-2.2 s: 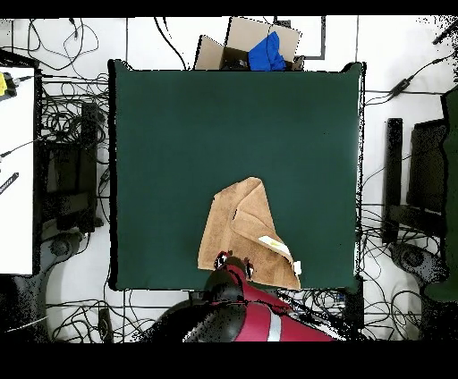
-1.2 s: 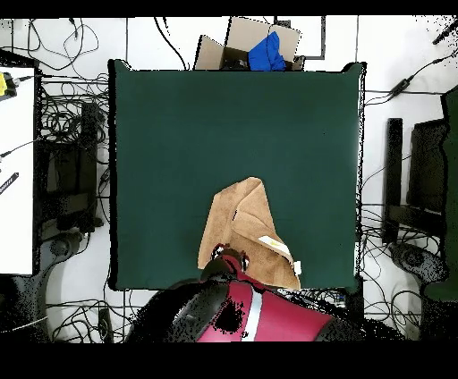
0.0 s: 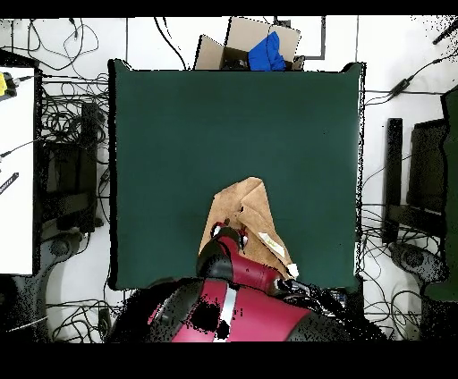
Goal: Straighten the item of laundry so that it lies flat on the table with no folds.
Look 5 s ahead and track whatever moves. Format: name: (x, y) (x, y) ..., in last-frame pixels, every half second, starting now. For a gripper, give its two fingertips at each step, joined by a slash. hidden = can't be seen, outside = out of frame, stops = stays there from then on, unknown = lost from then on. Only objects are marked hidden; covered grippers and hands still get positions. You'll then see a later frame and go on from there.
tan towel: (244, 235) (245, 235) (248, 235) (252, 235) stops
gripper: (227, 220)/(239, 224) (231, 211)/(243, 215) (251, 201)/(264, 204) (274, 190)/(287, 191) (283, 176)/(296, 174) (283, 175)/(295, 172) (282, 176)/(293, 172) (282, 177)/(293, 172) (282, 178)/(293, 172) (281, 178)/(292, 172) (275, 179)/(285, 174)

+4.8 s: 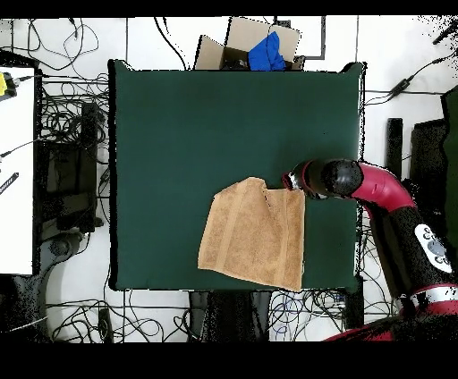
gripper: (280, 178)/(291, 172) (262, 186)/(272, 180) (236, 208)/(245, 199) (232, 209)/(241, 201) (234, 208)/(243, 200) (237, 212)/(246, 204) (241, 211)/(251, 203) (244, 205)/(254, 197) (257, 193)/(266, 184) (276, 174)/(286, 165) (291, 165)/(300, 156)

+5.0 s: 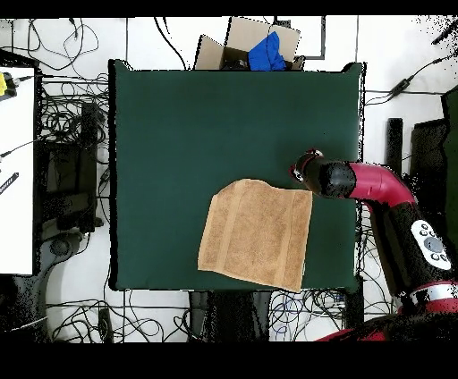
gripper: (291, 164)/(299, 155) (291, 163)/(300, 153) (302, 167)/(312, 156) (322, 181)/(333, 170) (314, 206)/(325, 195) (293, 223)/(303, 213) (278, 229)/(289, 220) (270, 230)/(281, 221) (263, 225)/(273, 217) (253, 227)/(264, 219) (251, 225)/(261, 218)

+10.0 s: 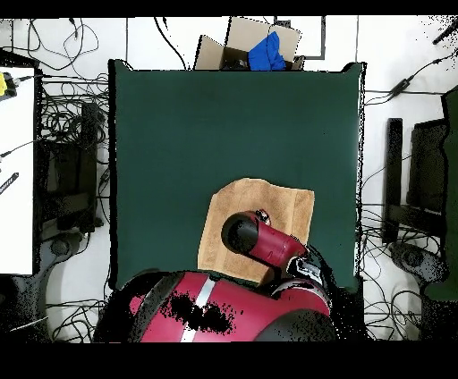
gripper: (249, 221)/(260, 216) (249, 221)/(260, 215) (249, 222)/(262, 221) (248, 222)/(260, 226) (232, 217)/(244, 222) (218, 211)/(230, 216) (213, 213)/(225, 219) (222, 203)/(233, 209) (219, 198)/(229, 206) (214, 198)/(223, 208) (210, 197)/(218, 206)

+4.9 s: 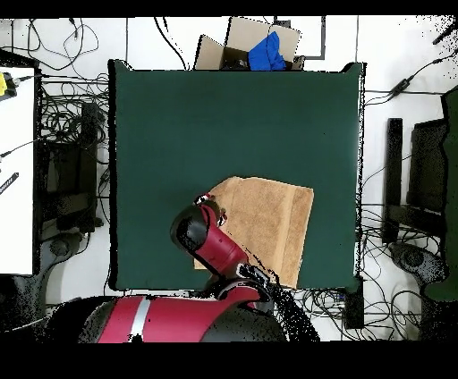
gripper: (213, 198)/(221, 207) (186, 206)/(195, 215) (163, 216)/(173, 225) (188, 189)/(197, 199) (217, 166)/(227, 176) (227, 158)/(237, 168) (235, 163)/(243, 172) (243, 167)/(252, 177) (244, 166)/(252, 175) (242, 164)/(250, 174) (234, 167)/(242, 177)

